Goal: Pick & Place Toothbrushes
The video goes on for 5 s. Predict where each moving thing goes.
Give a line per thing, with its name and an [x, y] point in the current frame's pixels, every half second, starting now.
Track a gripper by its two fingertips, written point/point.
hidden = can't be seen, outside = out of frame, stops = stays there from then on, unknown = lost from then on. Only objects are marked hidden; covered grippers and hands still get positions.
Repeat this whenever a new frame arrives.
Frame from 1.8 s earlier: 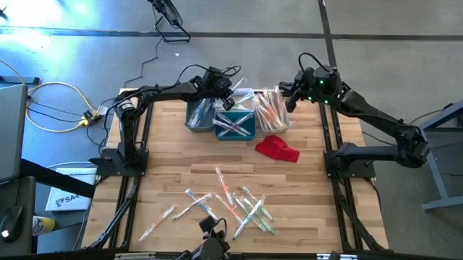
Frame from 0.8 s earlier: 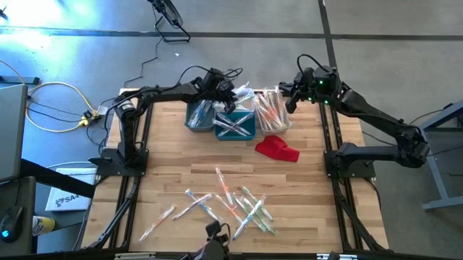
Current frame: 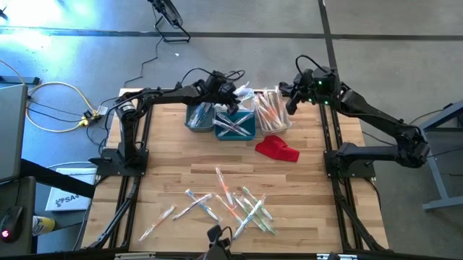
robot's left gripper: [238, 97]/[240, 101] [246, 100]/[247, 101] [249, 95]/[249, 95] [245, 99]/[245, 99] [247, 120]/[247, 120] [248, 147]/[248, 147] [246, 164]/[246, 164] [235, 162]/[235, 162] [223, 156]/[223, 156] [222, 157]/[222, 158] [223, 157]/[222, 162]
robot's right gripper: [280, 89]/[280, 89] [281, 91]/[281, 91] [283, 98]/[283, 98] [283, 99]/[283, 99] [279, 104]/[279, 104] [273, 116]/[273, 116] [272, 122]/[272, 122] [269, 122]/[269, 122] [265, 121]/[265, 121] [262, 118]/[262, 118] [261, 122]/[261, 122]

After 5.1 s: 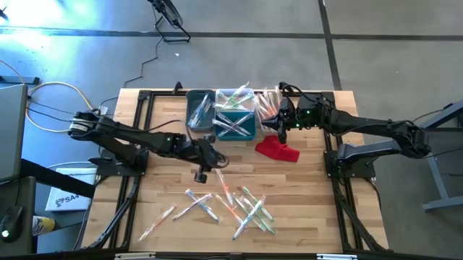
wrapped orange toothbrush: [225, 186] [225, 186] [225, 186] [225, 186] [225, 186] [226, 186] [228, 184] [228, 182] [234, 172] [244, 157] [254, 144]
robot's left gripper: [222, 160]/[221, 165] [220, 171]/[218, 176] [222, 173]/[219, 178] [221, 173]/[218, 177] [220, 175]/[218, 179] [217, 175]/[215, 179] [215, 178]/[215, 178] [215, 177]/[215, 178] [220, 168]/[220, 168] [232, 158]/[232, 158] [243, 145]/[243, 145]
robot's right gripper: [261, 123]/[261, 123] [262, 119]/[262, 119] [261, 120]/[261, 120] [255, 131]/[255, 131] [254, 133]/[255, 133] [255, 131]/[255, 131] [255, 131]/[255, 131] [255, 132]/[255, 132] [260, 134]/[260, 134] [280, 130]/[280, 130] [285, 129]/[285, 129]

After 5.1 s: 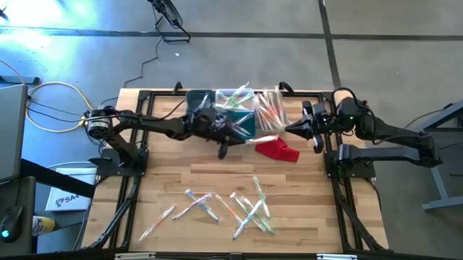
wrapped orange toothbrush: [256, 141] [261, 125] [260, 124] stops
robot's left gripper: [246, 142]/[246, 142] [251, 133]/[251, 133] [251, 131]/[251, 131] [251, 131]/[251, 131] [251, 132]/[251, 132] [251, 133]/[251, 133] [251, 133]/[251, 133] [251, 133]/[251, 133] [251, 133]/[251, 133] [251, 132]/[251, 132] [251, 129]/[251, 132]
robot's right gripper: [285, 129]/[285, 129] [283, 130]/[283, 130] [269, 127]/[269, 127] [262, 128]/[262, 124] [255, 130]/[255, 120] [255, 124]/[254, 117] [255, 121]/[255, 119] [255, 120]/[255, 119] [255, 120]/[255, 119] [255, 120]/[255, 119] [255, 116]/[255, 114]

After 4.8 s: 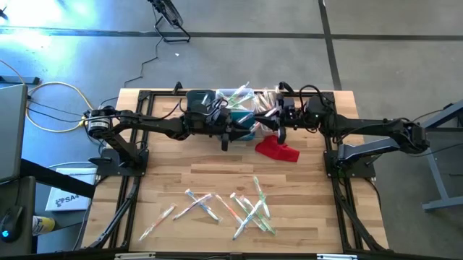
wrapped orange toothbrush: [261, 121] [261, 120] [262, 120] [266, 113] [270, 109] [273, 109] [270, 110] stops
robot's left gripper: [251, 129]/[251, 132] [251, 129]/[251, 132] [251, 126]/[251, 130] [249, 120]/[249, 123] [244, 109]/[244, 112] [243, 110]/[244, 113] [243, 110]/[243, 113] [243, 109]/[243, 112] [243, 109]/[243, 112] [243, 110]/[243, 112] [245, 115]/[245, 117]
robot's right gripper: [255, 117]/[255, 116] [256, 115]/[255, 114] [256, 115]/[256, 114] [259, 109]/[259, 107] [268, 100]/[268, 99] [269, 103]/[270, 102] [264, 108]/[265, 107] [265, 106]/[269, 105] [264, 102]/[270, 99] [263, 97]/[266, 94] [257, 106]/[260, 104]

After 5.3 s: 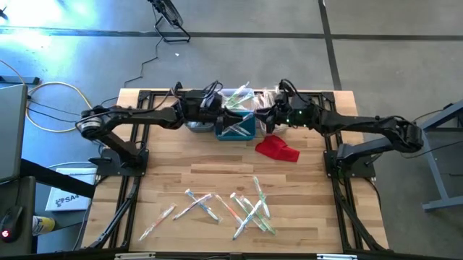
robot's left gripper: [243, 117]/[244, 119] [220, 136]/[221, 140] [201, 158]/[202, 162] [198, 171]/[200, 175] [196, 184]/[198, 188] [192, 202]/[194, 205] [191, 209]/[191, 209] [191, 208]/[191, 208] [187, 202]/[190, 206] [189, 203]/[192, 207] [192, 208]/[195, 212]
robot's right gripper: [254, 114]/[256, 111] [251, 127]/[253, 123] [252, 128]/[253, 124] [253, 131]/[255, 126] [253, 130]/[255, 126] [255, 130]/[257, 126] [257, 128]/[259, 124] stops

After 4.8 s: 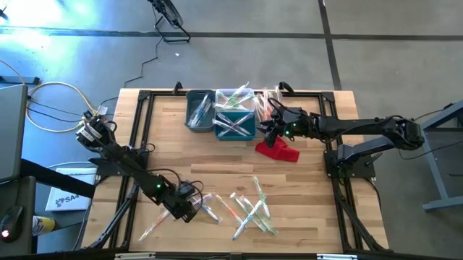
wrapped purple toothbrush: [192, 207] [194, 208] [194, 209] [191, 208] [189, 198] [190, 188] [198, 176] [206, 160] [211, 144] [216, 127] [219, 112]
robot's left gripper: [190, 206]/[193, 210] [193, 209]/[195, 212] [193, 210]/[194, 211] [192, 210]/[192, 210] [188, 201]/[189, 201] [195, 188]/[195, 188] [201, 175]/[201, 175] [210, 161]/[210, 162] [217, 147]/[217, 148] [221, 131]/[221, 131] [220, 109]/[220, 109]
robot's right gripper: [257, 127]/[260, 123] [258, 125]/[261, 121] [258, 125]/[261, 121] [258, 126]/[261, 122] [258, 126]/[261, 122] [255, 122]/[258, 118] [255, 122]/[258, 118] [255, 122]/[258, 118] [255, 122]/[258, 118] [255, 110]/[258, 105] [254, 101]/[256, 96]

